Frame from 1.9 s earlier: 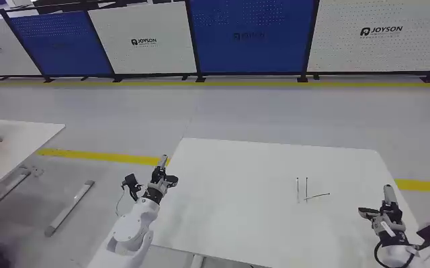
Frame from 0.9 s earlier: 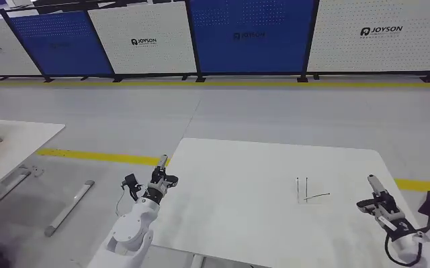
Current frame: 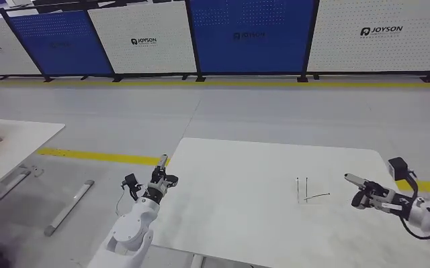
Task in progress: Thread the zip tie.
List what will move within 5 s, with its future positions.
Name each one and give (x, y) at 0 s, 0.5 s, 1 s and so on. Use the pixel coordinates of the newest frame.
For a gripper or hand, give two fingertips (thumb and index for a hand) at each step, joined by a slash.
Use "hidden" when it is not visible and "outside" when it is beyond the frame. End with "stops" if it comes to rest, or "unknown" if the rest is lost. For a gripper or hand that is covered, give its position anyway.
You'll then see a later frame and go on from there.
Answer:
robot's right gripper: (345, 175)/(352, 199) (350, 176)/(349, 194) (346, 171)/(352, 194) (336, 178)/(343, 198) (327, 182)/(340, 203) (325, 183)/(339, 204) (319, 180)/(333, 197) (317, 181)/(330, 199) (317, 186)/(326, 198) (321, 189)/(327, 196) (323, 193)/(323, 193)

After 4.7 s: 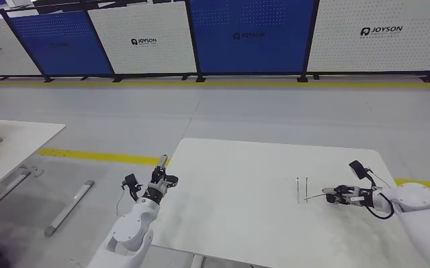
black zip tie: (317, 196) (320, 191) (324, 187) (317, 186) (305, 182) (297, 179) (290, 176) (282, 173) (272, 175) (268, 176) (268, 176)
robot's left gripper: (172, 176)/(164, 153) (172, 176)/(164, 153) (172, 176)/(164, 153) (172, 176)/(164, 153) (172, 176)/(164, 153) (207, 180)/(211, 163) (215, 184)/(220, 166) (245, 196)/(251, 179) (251, 198)/(256, 180) (261, 197)/(264, 177) (263, 180)/(268, 160)
robot's right gripper: (321, 190)/(325, 196) (323, 191)/(324, 191) (333, 182)/(333, 183) (320, 181)/(320, 182) (312, 178)/(312, 178) (312, 178)/(312, 178) (308, 174)/(308, 174) (291, 171)/(291, 171) (284, 172)/(284, 173) (276, 173)/(276, 173) (276, 173)/(276, 173)

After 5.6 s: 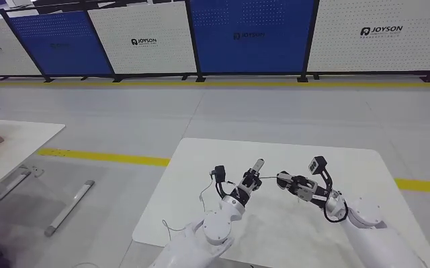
black zip tie: (267, 178) (267, 178) (267, 178) (267, 178) (267, 178) (265, 178) (262, 179) (257, 177) (248, 177) (242, 178) (242, 171)
robot's left gripper: (255, 177)/(262, 158) (258, 180)/(265, 163) (263, 174)/(266, 168) (265, 177)/(269, 170) (267, 175)/(269, 172) (268, 173)/(268, 173) (263, 173)/(263, 173) (261, 175)/(261, 174) (246, 171)/(246, 170) (242, 175)/(242, 175) (241, 164)/(241, 164)
robot's right gripper: (276, 175)/(276, 175) (276, 175)/(276, 175) (276, 175)/(276, 175) (276, 175)/(276, 175) (276, 175)/(276, 175) (276, 175)/(275, 176) (299, 166)/(285, 186) stops

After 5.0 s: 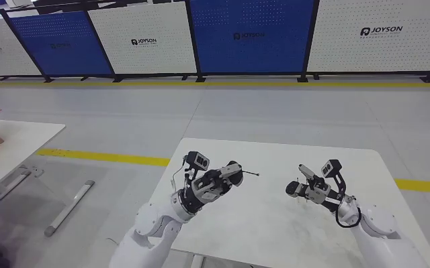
black zip tie: (242, 171) (239, 174) (226, 161) (234, 163) (247, 181) (247, 183) (247, 197) (250, 197) (250, 194) (245, 193) (245, 193)
robot's left gripper: (241, 164)/(241, 164) (239, 166)/(238, 166) (228, 155)/(227, 155) (235, 157)/(235, 157) (247, 176)/(247, 176) (248, 178)/(248, 178) (246, 191)/(246, 191) (250, 194)/(250, 194) (248, 185)/(248, 185) (244, 185)/(244, 185) (241, 185)/(241, 184)

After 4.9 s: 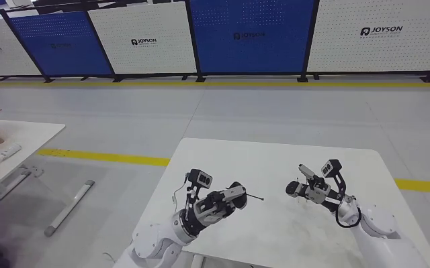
robot's right gripper: (300, 165)/(286, 187) (300, 165)/(286, 187) (300, 165)/(286, 187) (300, 165)/(286, 187) (300, 165)/(286, 187) (298, 165)/(296, 185) (297, 164)/(305, 185) (294, 173)/(316, 179) (292, 183)/(317, 183) (293, 178)/(323, 178) (289, 175)/(319, 181)

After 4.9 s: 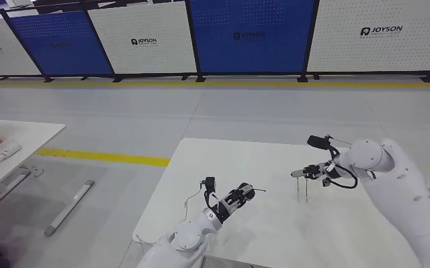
robot's right gripper: (291, 175)/(321, 181) (289, 175)/(319, 182) (287, 183)/(319, 188) (287, 180)/(318, 185) (295, 183)/(316, 188) (298, 186)/(313, 191) (300, 188)/(311, 191) (299, 189)/(310, 192) (299, 189)/(311, 193) (300, 191)/(311, 195) (301, 193)/(311, 196)

